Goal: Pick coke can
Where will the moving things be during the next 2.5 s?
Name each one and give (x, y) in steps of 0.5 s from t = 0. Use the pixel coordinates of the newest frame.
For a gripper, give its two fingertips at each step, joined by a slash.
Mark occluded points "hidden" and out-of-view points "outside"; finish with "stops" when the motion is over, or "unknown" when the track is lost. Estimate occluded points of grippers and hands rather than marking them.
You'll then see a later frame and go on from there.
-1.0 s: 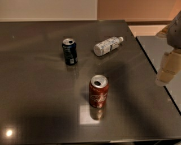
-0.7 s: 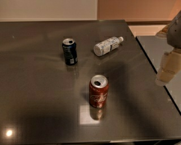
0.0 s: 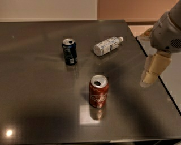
robot gripper: (144, 85)/(137, 38) (132, 91)/(125, 45) (121, 97)/(112, 52) (111, 100)/(102, 59) (103, 97)/(97, 68) (98, 95)/(93, 74)

